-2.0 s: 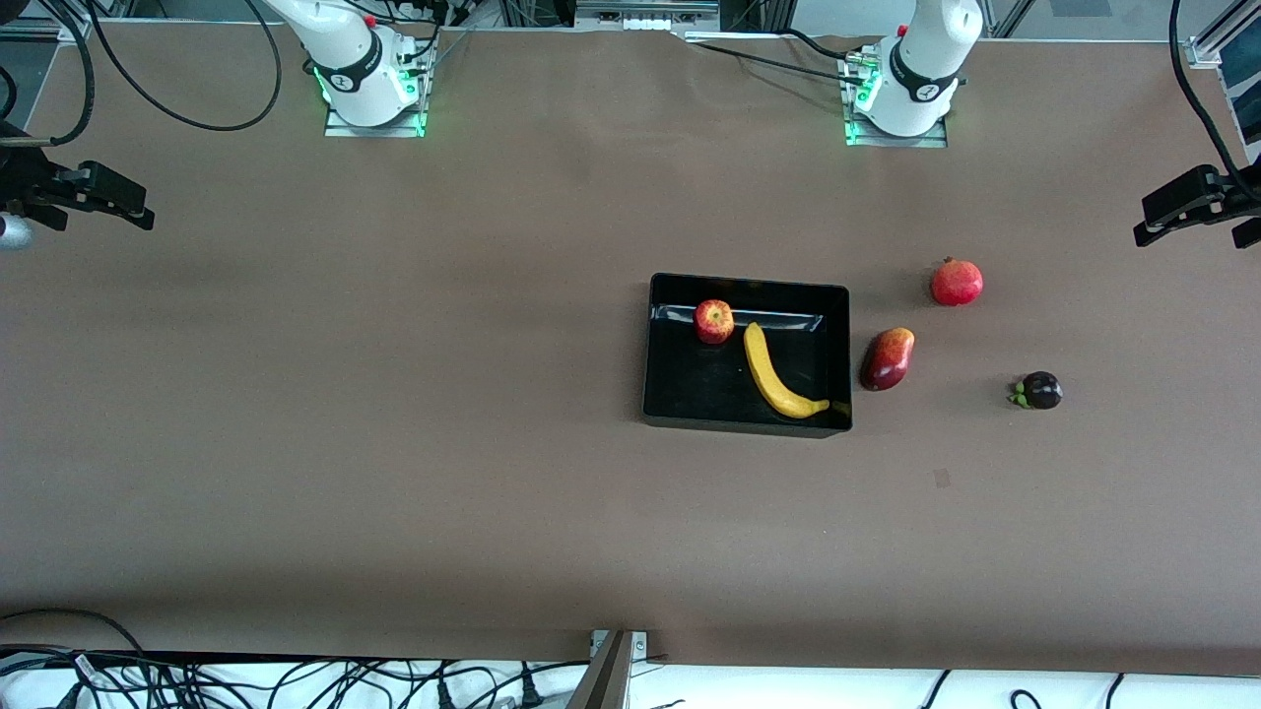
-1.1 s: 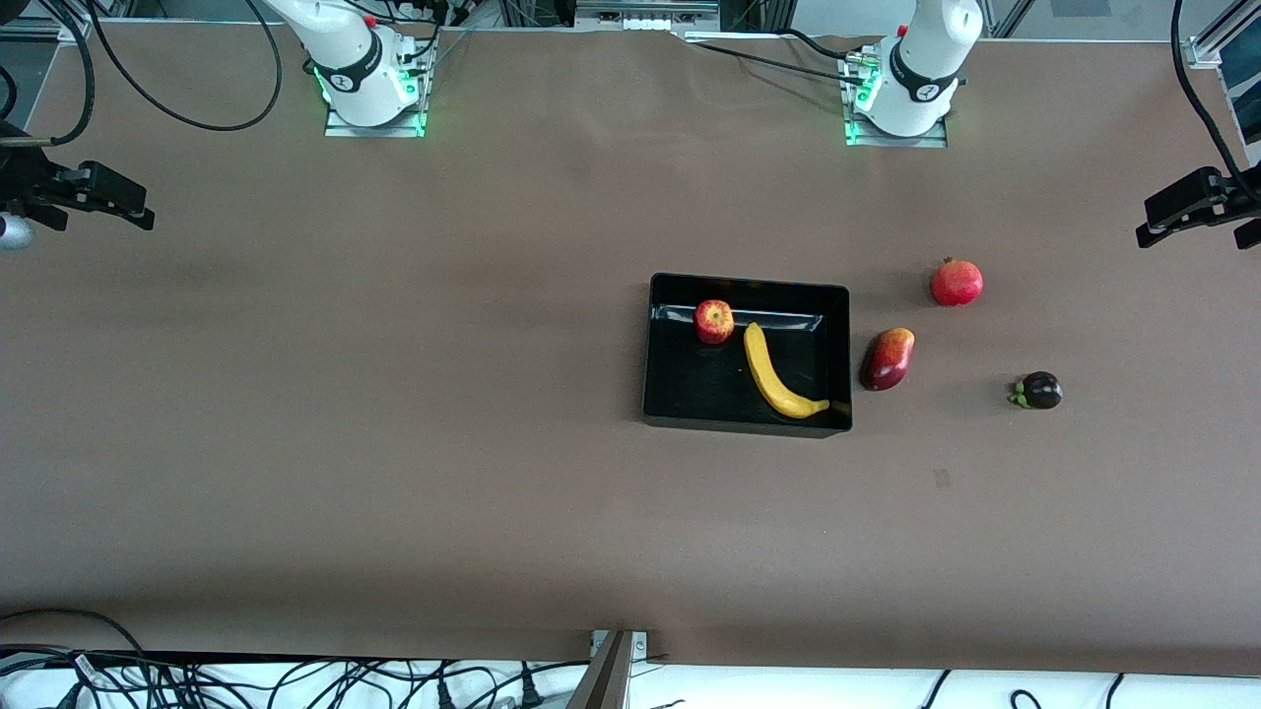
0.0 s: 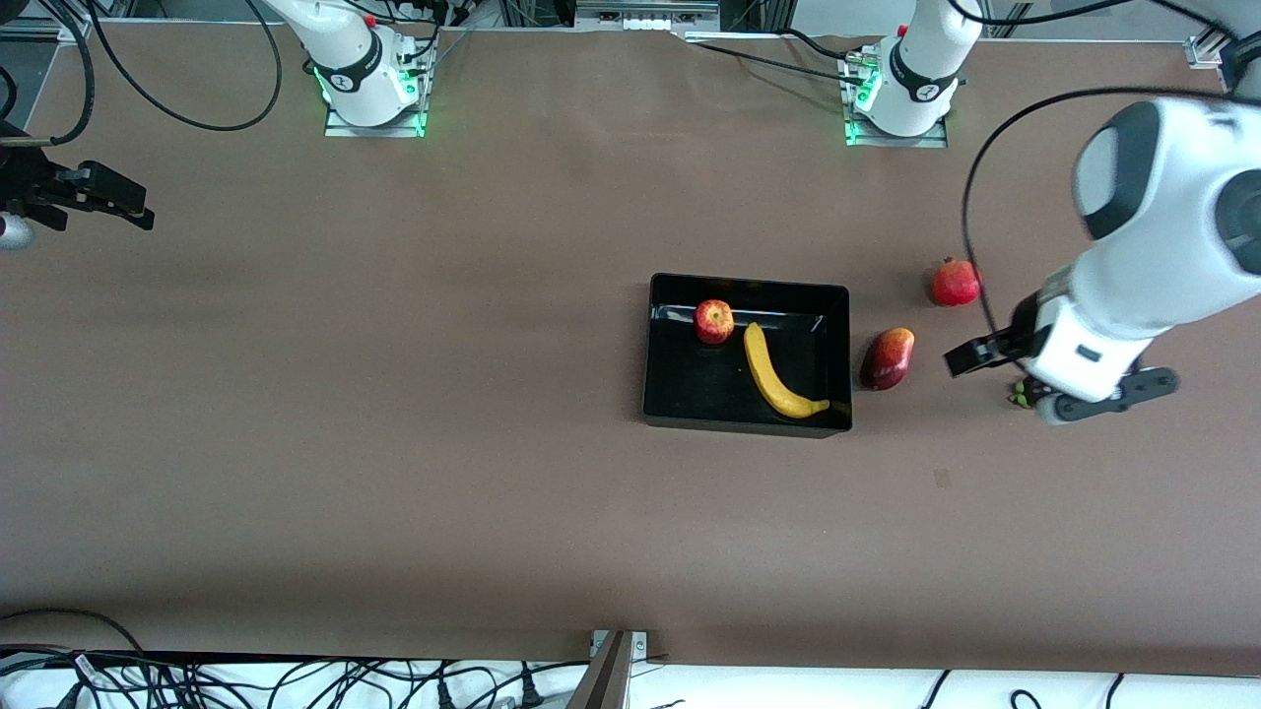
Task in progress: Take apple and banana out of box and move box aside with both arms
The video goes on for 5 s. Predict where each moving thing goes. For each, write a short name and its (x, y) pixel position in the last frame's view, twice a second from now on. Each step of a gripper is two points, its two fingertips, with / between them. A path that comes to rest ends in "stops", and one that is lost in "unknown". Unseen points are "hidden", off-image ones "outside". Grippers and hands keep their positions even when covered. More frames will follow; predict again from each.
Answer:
red-yellow apple: (713, 321) (713, 321) (713, 321) (713, 321) (713, 321) hidden hidden hidden hidden hidden (838, 352)
robot's left gripper: (953, 371)/(1019, 352) (848, 375)/(904, 350) (763, 347)/(815, 326) (735, 351)/(785, 331) (704, 347)/(751, 328) (690, 339)/(735, 320) (687, 332)/(730, 312) (693, 329)/(725, 315) (699, 329)/(731, 314) (734, 328)/(771, 312) (834, 348)/(875, 338)

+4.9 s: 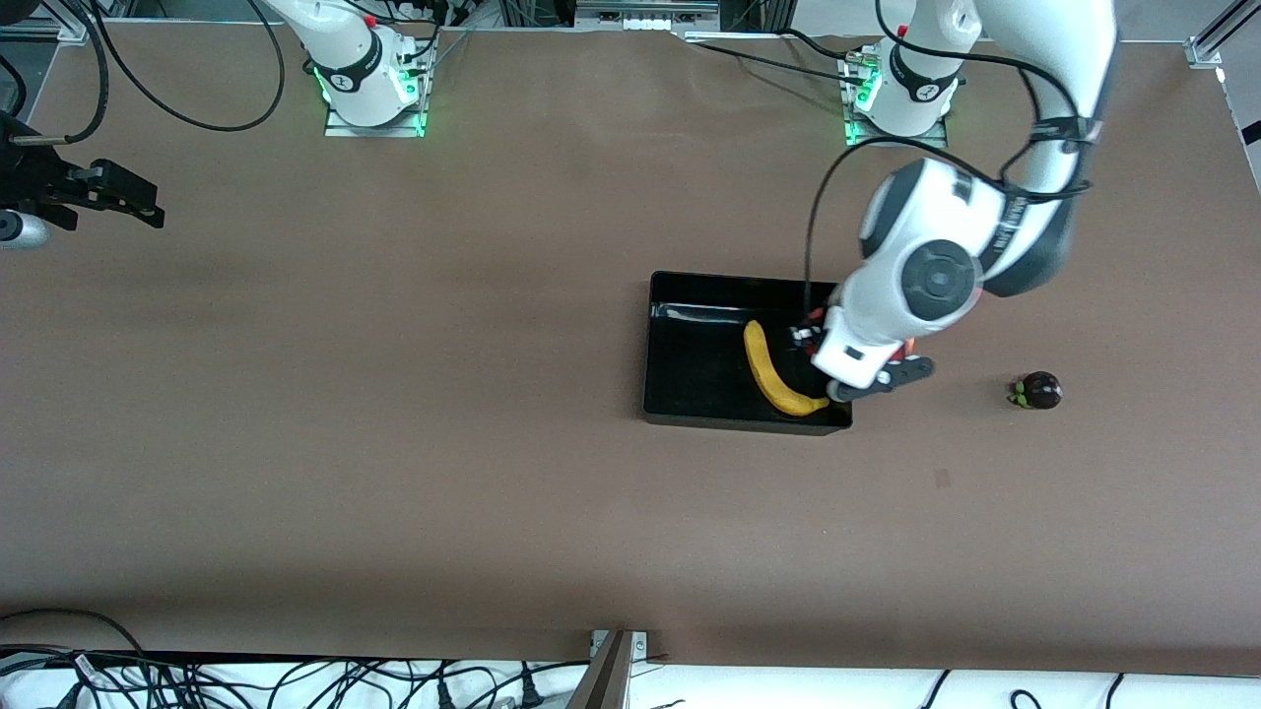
red-yellow apple: (827, 345) (864, 372) (900, 400) (930, 424) stops
robot's left gripper: (799, 339)/(840, 327) (922, 368)/(963, 362) (912, 407)/(950, 403) (905, 426)/(943, 423) (901, 429)/(951, 425) (902, 419)/(958, 410) (827, 398)/(879, 375) (777, 398)/(823, 371) (762, 398)/(804, 371) (760, 398)/(799, 372) (766, 389)/(782, 378)

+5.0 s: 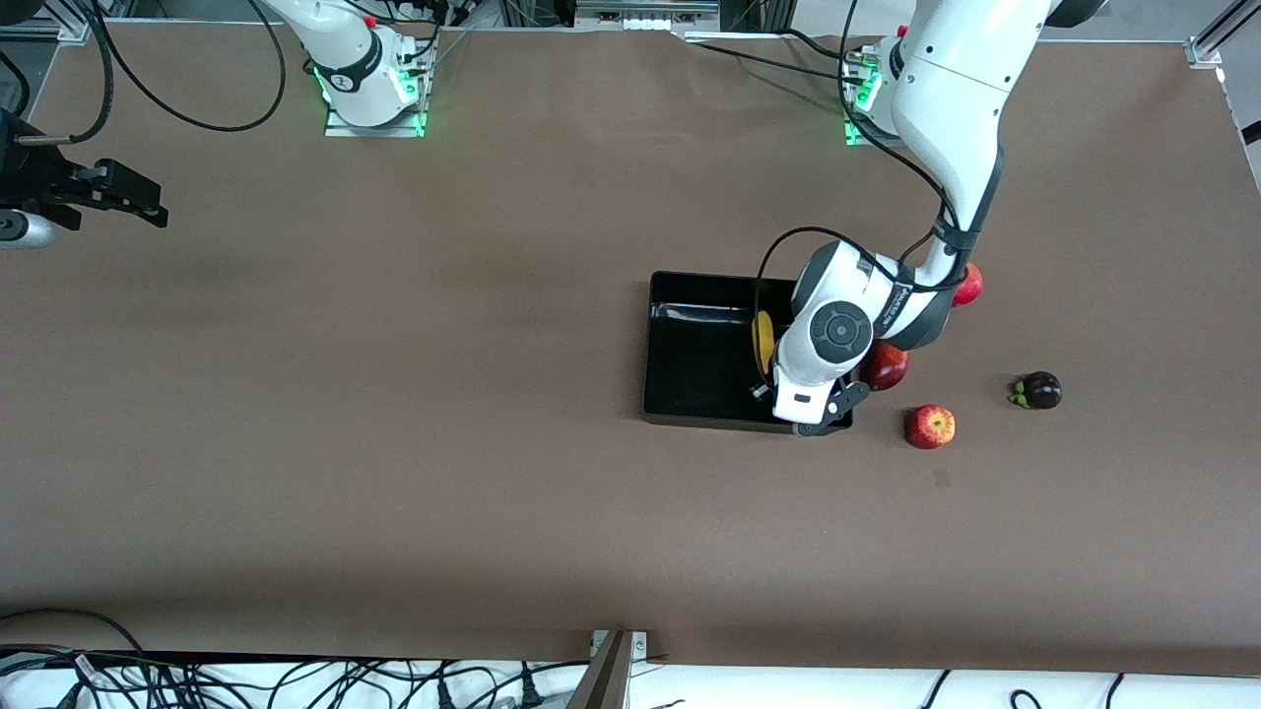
yellow banana: (778, 368) (778, 357) (785, 339) (842, 319) (973, 357) (993, 403) (989, 414) stops
robot's left gripper: (766, 389)/(782, 378) (766, 377)/(782, 366) (772, 364)/(790, 353) (825, 342)/(847, 333) (959, 381)/(982, 376) (972, 425)/(993, 420) (970, 434)/(990, 430) (964, 439)/(994, 433) (957, 442)/(1010, 431) (1005, 410)/(1066, 403) (1045, 356)/(1115, 351)
robot's right gripper: (80, 222)/(160, 220) (80, 222)/(160, 220) (80, 222)/(160, 220) (80, 222)/(160, 220) (80, 222)/(160, 220) (80, 222)/(160, 220) (147, 255)/(220, 249) (273, 315)/(337, 318) (465, 341)/(524, 350) (577, 321)/(633, 325) (618, 325)/(671, 324)

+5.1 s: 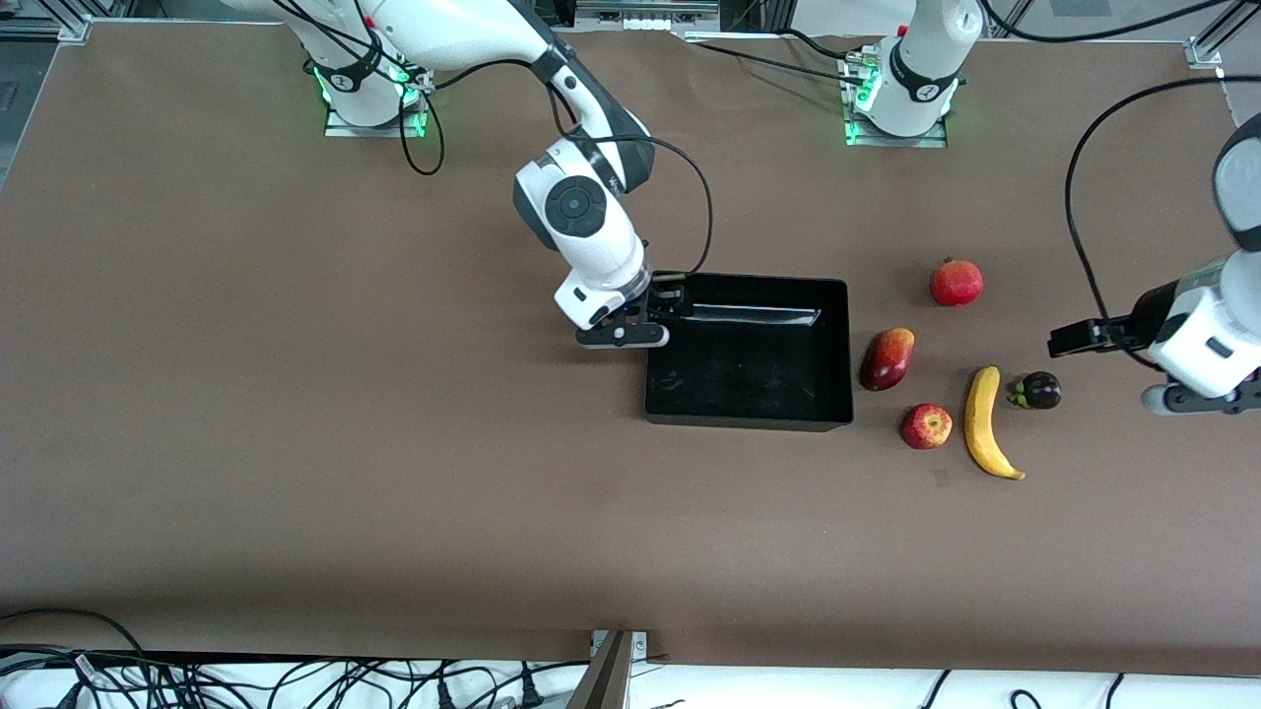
black rectangular box: (749, 351) (749, 351) (750, 351) (750, 351) (646, 388) (501, 399) (399, 384) (361, 376) stops
robot's left gripper: (1055, 351)/(1125, 346) (1110, 339)/(1191, 335) (1114, 335)/(1197, 331) (1145, 303)/(1235, 301) (1150, 278)/(1242, 277) (1147, 269)/(1239, 269) (1120, 268)/(1209, 270) (1120, 254)/(1208, 257) stops
robot's right gripper: (624, 324)/(677, 323) (644, 328)/(673, 326) (655, 329)/(658, 329) (646, 333)/(648, 333) (553, 350)/(555, 350) (394, 363)/(396, 363) (292, 357)/(294, 357) (274, 355)/(276, 355) (275, 350)/(276, 350) (265, 349)/(287, 349) (232, 351)/(287, 346)

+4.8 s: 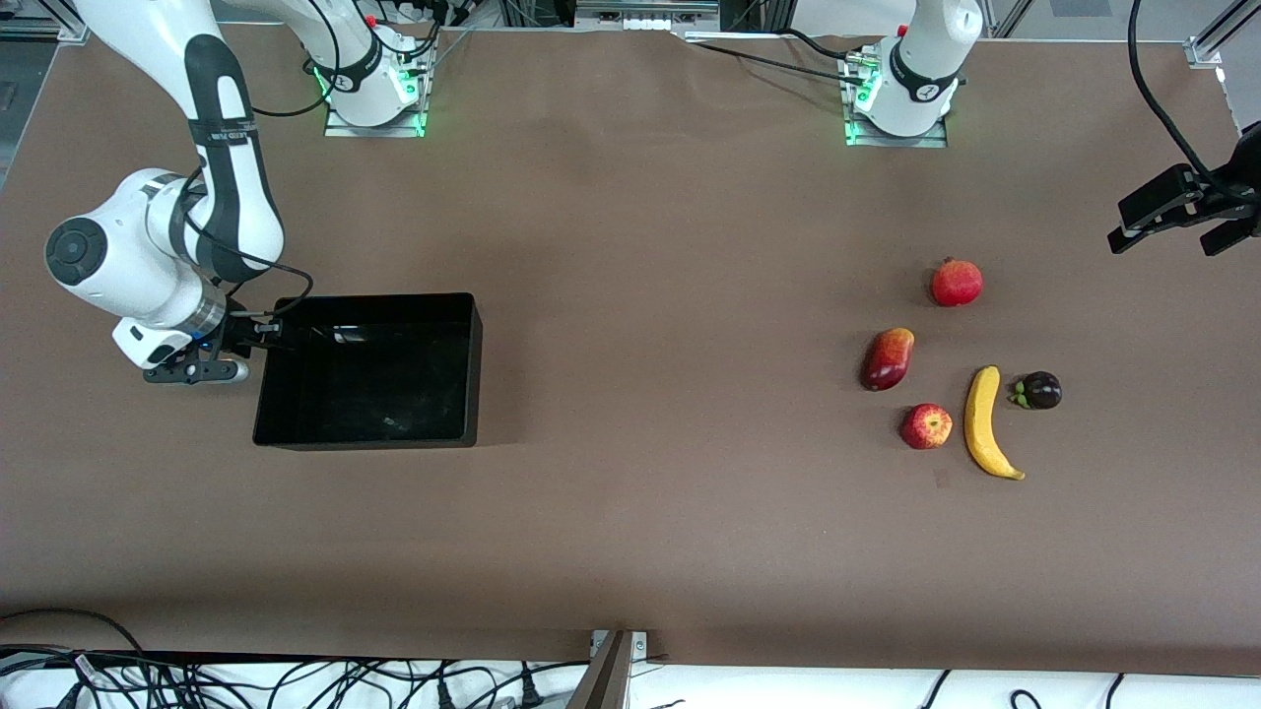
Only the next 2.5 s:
robot's right gripper: (248, 353)/(292, 351) (184, 329)/(246, 319) (139, 257)/(213, 248) (124, 251)/(202, 242) (100, 226)/(178, 221) (52, 236)/(134, 236)

